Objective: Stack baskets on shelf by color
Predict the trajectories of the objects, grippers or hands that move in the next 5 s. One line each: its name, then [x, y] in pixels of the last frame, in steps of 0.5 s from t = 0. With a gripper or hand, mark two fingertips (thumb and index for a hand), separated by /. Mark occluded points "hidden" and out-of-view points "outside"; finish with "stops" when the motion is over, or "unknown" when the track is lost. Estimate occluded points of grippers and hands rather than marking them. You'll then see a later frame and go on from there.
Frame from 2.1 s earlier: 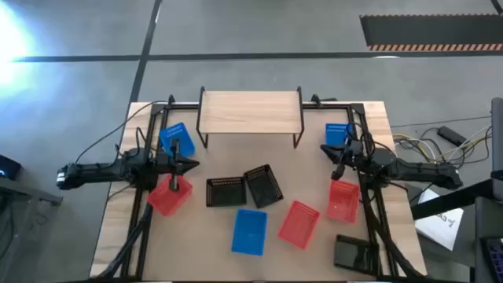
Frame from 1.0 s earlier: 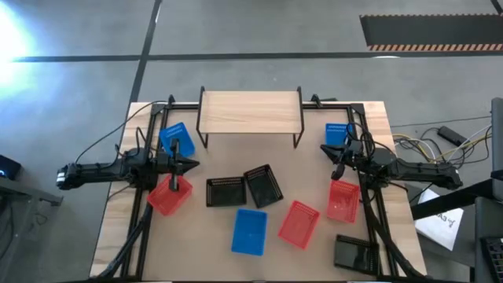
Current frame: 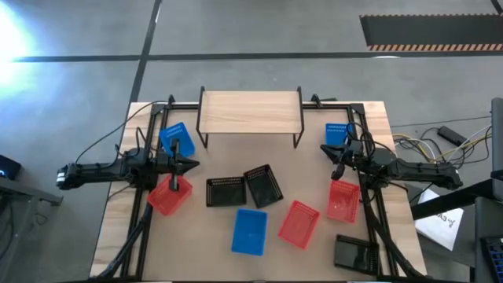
red plastic basket: [299, 225] [299, 225] [299, 225] [299, 225] [299, 225] [300, 221] [294, 184] [285, 129] [286, 108] stops
robot's right gripper: [319, 148]/[319, 148] [320, 146]/[320, 146] [314, 167]/[314, 167] [299, 204]/[301, 197] [289, 250]/[293, 236] [292, 241]/[295, 230] [298, 224]/[298, 224] [281, 144]/[281, 144] [285, 122]/[285, 122] [289, 121]/[290, 117] [294, 141]/[295, 133]

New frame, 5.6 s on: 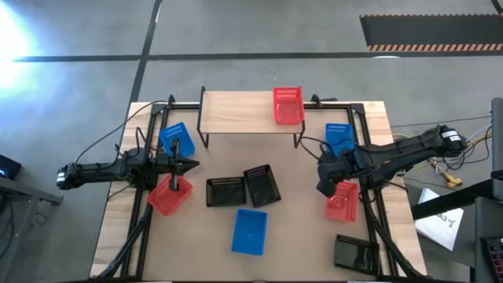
blue plastic basket: [340, 141] [340, 141] [340, 141] [338, 146] [306, 170] [284, 151] [267, 120] [256, 102] stops
robot's right gripper: [324, 178]/[329, 171] [331, 160]/[337, 152] [334, 159]/[338, 154] [330, 160]/[330, 160] [306, 185]/[306, 185] [252, 161]/[252, 161] [255, 121]/[255, 121] [257, 117]/[257, 113] [255, 155]/[255, 149] [272, 215]/[272, 209] [277, 224]/[279, 217]

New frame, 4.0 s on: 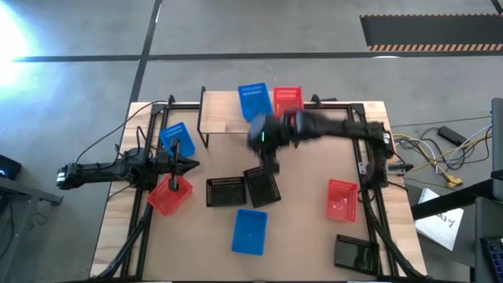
black plastic basket: [226, 192] [226, 192] [226, 192] [226, 192] [226, 192] [226, 192] [224, 193] [220, 155] [216, 112] [220, 109] [225, 106]
robot's left gripper: [200, 164]/[200, 164] [200, 164]/[200, 164] [200, 168]/[200, 168] [215, 182]/[215, 182] [207, 195]/[203, 200] [213, 190]/[207, 193] [212, 204]/[212, 204] [219, 166]/[219, 166] [217, 125]/[217, 125] [220, 122]/[220, 124] [226, 112]/[228, 119]
robot's right gripper: [255, 155]/[255, 149] [272, 215]/[272, 209] [277, 224]/[279, 217] [293, 222]/[295, 213] [294, 219]/[295, 213] [292, 217]/[293, 212] [292, 216]/[293, 212] [288, 216]/[289, 211] [282, 215]/[283, 211] stops

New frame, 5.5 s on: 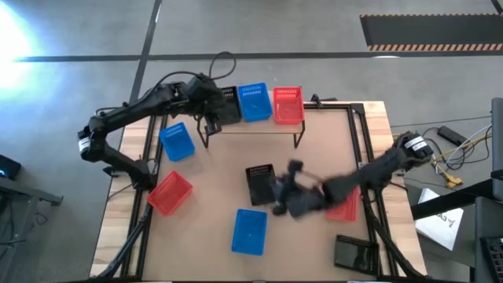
hand on the left: outside outside [160, 269]/[153, 267] [162, 265]/[157, 262] [158, 270]/[153, 267] [162, 269]/[156, 267] [167, 266]/[163, 263] [162, 268]/[158, 265] outside outside outside
robot's left gripper: [220, 103]/[222, 110] [198, 85]/[203, 92] [200, 82]/[204, 88] [206, 71]/[211, 77] [196, 81]/[200, 87] [203, 86]/[207, 92] [208, 82]/[211, 88] [208, 77]/[211, 83] [200, 85]/[204, 91] [206, 89]/[210, 95] [203, 85]/[207, 91]
robot's right gripper: [267, 177]/[268, 173] [257, 106]/[258, 106] [249, 110]/[249, 110] [244, 112]/[244, 112] [275, 99]/[275, 99] [286, 100]/[286, 100] [274, 104]/[274, 104] [273, 102]/[273, 102] [275, 107]/[275, 106] [270, 105]/[270, 105] [275, 116]/[275, 115]

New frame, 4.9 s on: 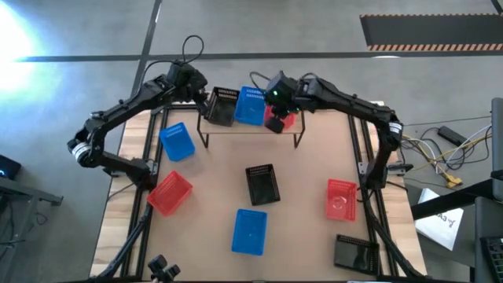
robot's left gripper: [204, 86]/[208, 92] [207, 98]/[211, 104] [218, 100]/[221, 106] [223, 96]/[226, 103] [228, 105]/[229, 107] [237, 102]/[237, 102] [234, 97]/[234, 97] [222, 145]/[222, 145] [225, 184]/[225, 184] [233, 189]/[233, 189] [234, 189]/[234, 189]
robot's right gripper: [274, 108]/[274, 108] [284, 149]/[284, 148] [291, 127]/[291, 127] [292, 126]/[292, 126] [289, 146]/[289, 146] [290, 151]/[290, 150] [290, 159]/[290, 159] [295, 201]/[295, 201] [324, 219]/[326, 214] [331, 224]/[335, 216] [337, 215]/[337, 215]

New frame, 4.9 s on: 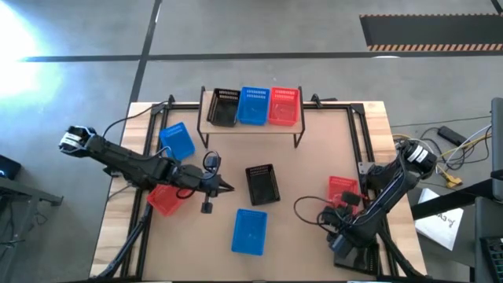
red plastic basket: [343, 198] [317, 189] [302, 151] [288, 112] [285, 104] stops
robot's left gripper: [235, 189]/[235, 189] [234, 189]/[234, 189] [233, 184]/[233, 185] [234, 184]/[234, 185] [234, 184]/[234, 185] [232, 189]/[232, 189] [207, 181]/[207, 181] [185, 210]/[185, 210] [227, 224]/[221, 232] [241, 222]/[232, 226] [242, 224]/[241, 224]
robot's right gripper: [336, 216]/[337, 214] [313, 209]/[313, 209] [272, 135]/[272, 135] [280, 112]/[280, 112] [282, 111]/[283, 106] [281, 136]/[282, 131] [275, 194]/[276, 192] [271, 202]/[272, 200] [282, 203]/[282, 201] [283, 206]/[283, 203] [287, 210]/[288, 208]

